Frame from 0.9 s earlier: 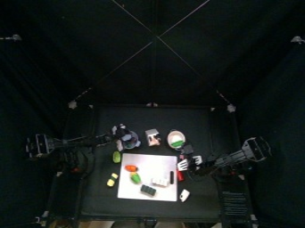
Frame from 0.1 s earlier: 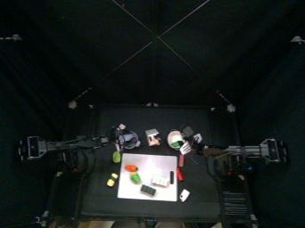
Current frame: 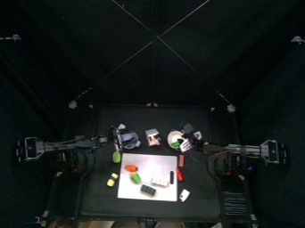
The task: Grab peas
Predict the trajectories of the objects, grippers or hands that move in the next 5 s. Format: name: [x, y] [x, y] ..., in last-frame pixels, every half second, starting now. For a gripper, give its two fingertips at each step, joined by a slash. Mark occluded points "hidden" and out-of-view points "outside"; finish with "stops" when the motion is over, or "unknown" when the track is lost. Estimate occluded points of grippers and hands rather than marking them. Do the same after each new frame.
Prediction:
robot's left gripper: [133, 132]/[135, 142] [126, 133]/[129, 143] stops

